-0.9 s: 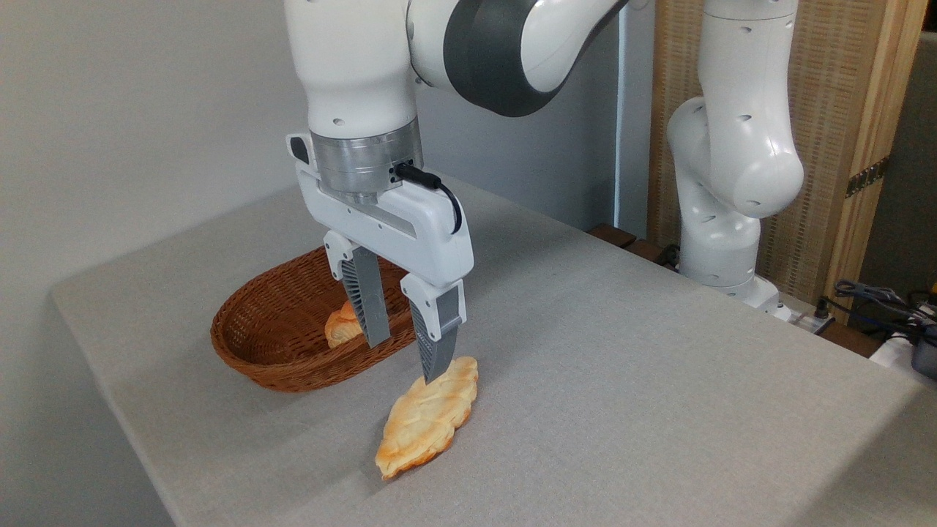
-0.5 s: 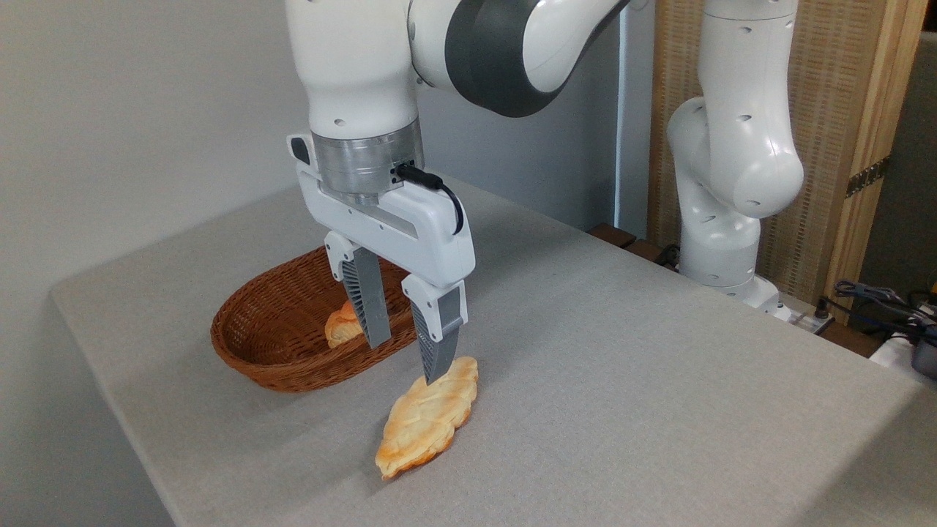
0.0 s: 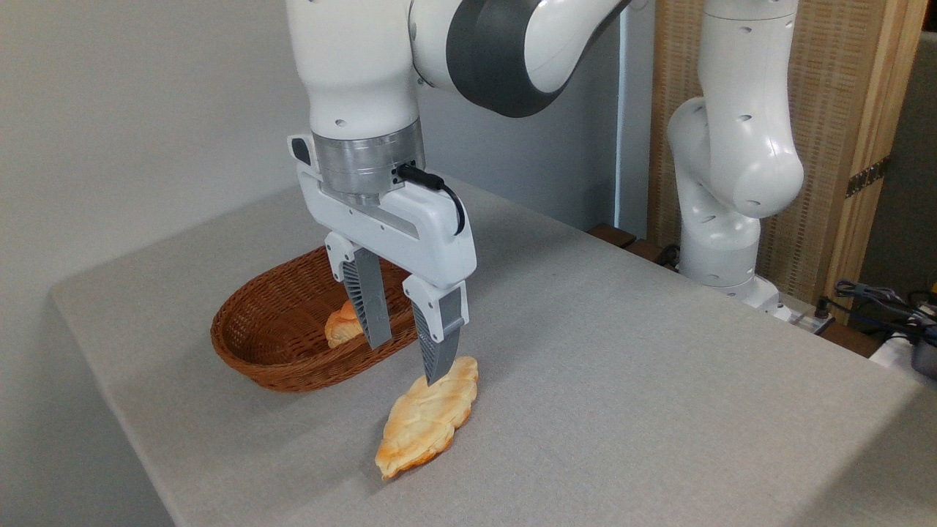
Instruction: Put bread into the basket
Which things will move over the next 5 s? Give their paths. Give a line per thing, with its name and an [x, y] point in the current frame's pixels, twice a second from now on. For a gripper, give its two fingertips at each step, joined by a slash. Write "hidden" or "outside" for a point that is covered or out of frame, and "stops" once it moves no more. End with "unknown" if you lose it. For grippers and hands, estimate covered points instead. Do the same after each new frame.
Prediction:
long braided bread: [429, 417] [429, 417] [429, 417] [429, 417] [432, 420] [437, 418] [441, 416] [444, 414] [444, 414] [396, 360] [348, 306]
robot gripper: [379, 347]/[432, 385] [379, 347]/[432, 386] [375, 366]/[429, 406] [371, 386]/[425, 426] [383, 400]/[436, 441] [403, 410]/[454, 447] [410, 410]/[463, 449] [413, 408]/[468, 449] [414, 408]/[466, 446] [371, 355]/[413, 388] [328, 302]/[361, 329]

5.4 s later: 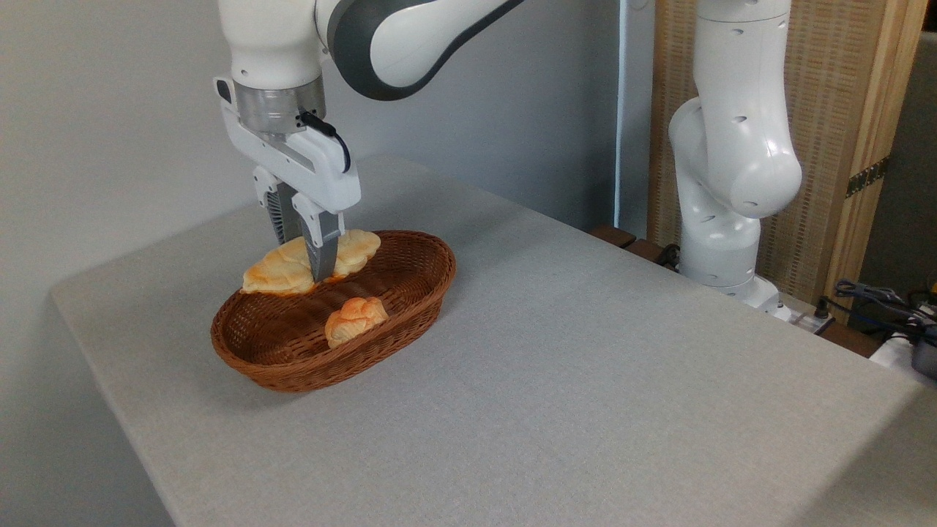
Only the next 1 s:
long braided bread: [310, 262] [299, 307] [299, 307]
robot gripper: [293, 259]/[319, 283] [286, 258]/[329, 290] [321, 326]/[376, 362]

